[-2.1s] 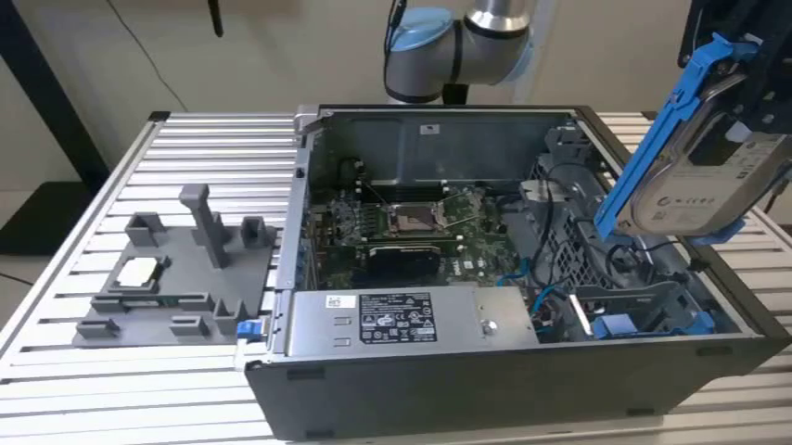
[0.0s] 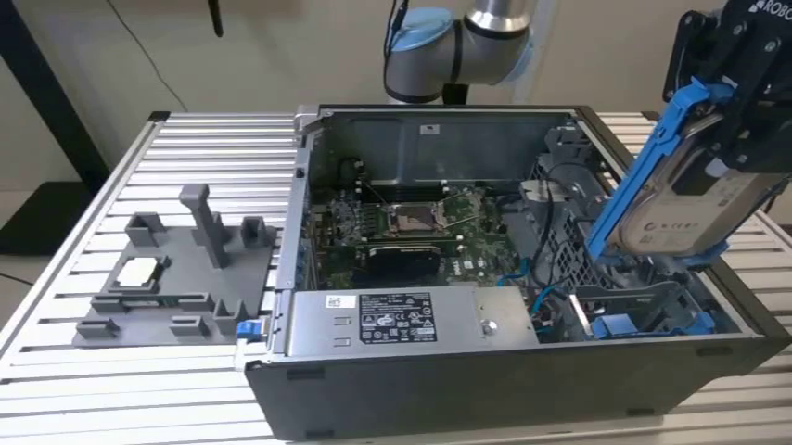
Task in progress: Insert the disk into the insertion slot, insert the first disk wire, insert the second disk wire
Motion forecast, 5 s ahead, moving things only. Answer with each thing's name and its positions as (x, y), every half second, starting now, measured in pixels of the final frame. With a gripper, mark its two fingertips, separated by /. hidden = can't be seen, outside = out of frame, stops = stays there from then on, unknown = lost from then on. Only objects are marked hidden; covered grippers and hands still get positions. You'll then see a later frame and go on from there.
hard disk in blue caddy: (694, 177) (694, 194) (691, 207) (687, 217) (681, 228) (674, 237) (668, 246) (664, 253) (661, 259) (657, 265) (651, 267)
gripper: (667, 172)/(685, 192) (670, 187)/(687, 207) (668, 198)/(686, 219) (667, 207)/(684, 228) (662, 216)/(678, 236) (656, 224)/(672, 245) (651, 232)/(667, 253) (649, 239)/(664, 260) (648, 246)/(663, 267) (643, 253)/(657, 273) (634, 254)/(648, 274)

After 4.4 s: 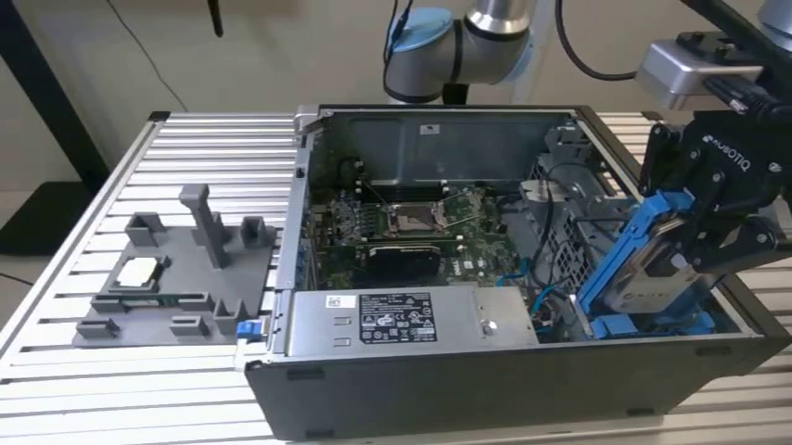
hard disk in blue caddy: (658, 265) (652, 266) (637, 290) (615, 328) stops
gripper: (644, 252)/(658, 273) (636, 254)/(650, 274) (630, 254)/(644, 275) (632, 243)/(650, 271) (630, 235)/(648, 262) (632, 227)/(649, 253) (633, 220)/(651, 246) (634, 214)/(651, 240) (630, 211)/(646, 236) stops

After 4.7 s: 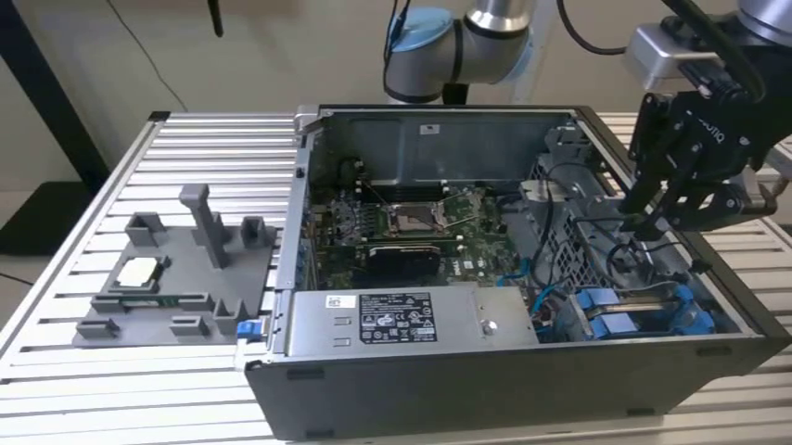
black looped disk cable: (606, 227) (606, 227) (606, 227) (607, 228) (610, 230) (612, 233) (612, 236) (613, 237) (616, 240) (620, 242) (622, 244)
gripper: (630, 211)/(645, 237) (626, 206)/(638, 230) (626, 209)/(636, 227) (631, 217)/(635, 225) (637, 227)/(642, 234) (643, 236)/(648, 243) (640, 242)/(645, 249) (640, 248)/(645, 256) (647, 257)/(653, 265) (653, 265)/(659, 273) (654, 269)/(659, 277)

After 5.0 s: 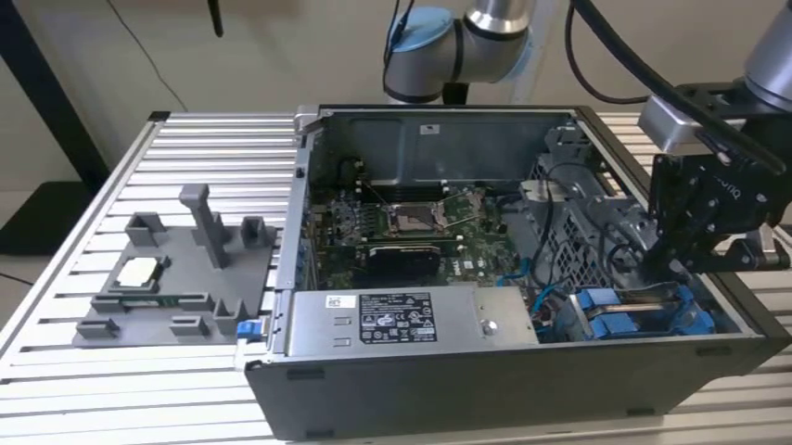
gripper: (654, 269)/(659, 277) (656, 273)/(661, 281) (653, 278)/(658, 286) (657, 279)/(662, 287) (654, 284)/(659, 292) (648, 287)/(653, 295) (652, 273)/(661, 287) (664, 258)/(673, 272) (673, 254)/(683, 269) (676, 255)/(686, 269) (684, 254)/(694, 268)

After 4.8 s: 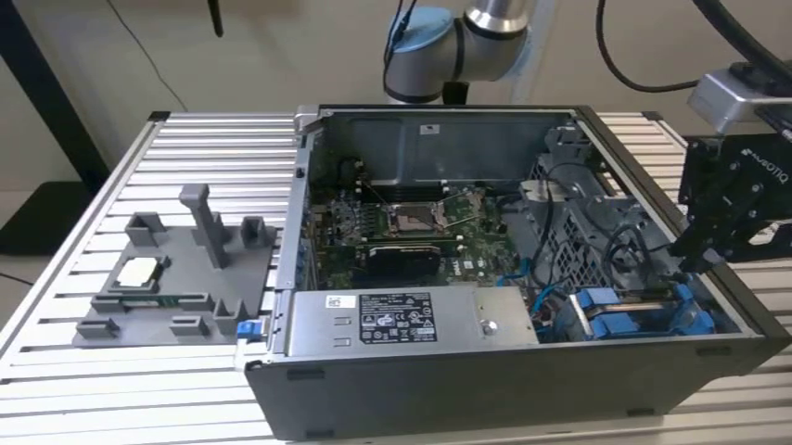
gripper: (677, 255)/(687, 269) (693, 254)/(704, 268) (699, 254)/(710, 268) (696, 253)/(705, 265) (696, 255)/(697, 256) (695, 255)/(695, 256) (698, 258)/(698, 259) (701, 263)/(705, 270) (696, 262)/(704, 275) (693, 258)/(700, 271) (696, 265)/(702, 276)

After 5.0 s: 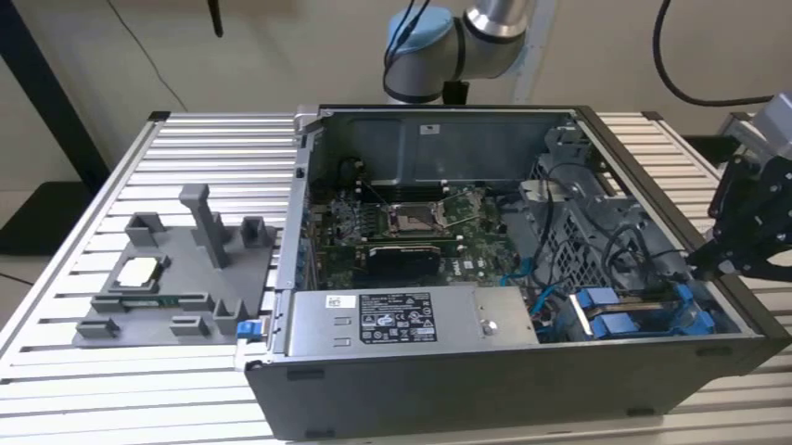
gripper: (696, 265)/(702, 276) (700, 260)/(704, 269) (695, 250)/(699, 259) (696, 248)/(697, 248) (701, 254)/(701, 254) (700, 256)/(708, 269) (702, 261)/(709, 275) (703, 267)/(706, 272) (704, 268)/(707, 273) (706, 261)/(709, 266) (704, 255)/(707, 260)

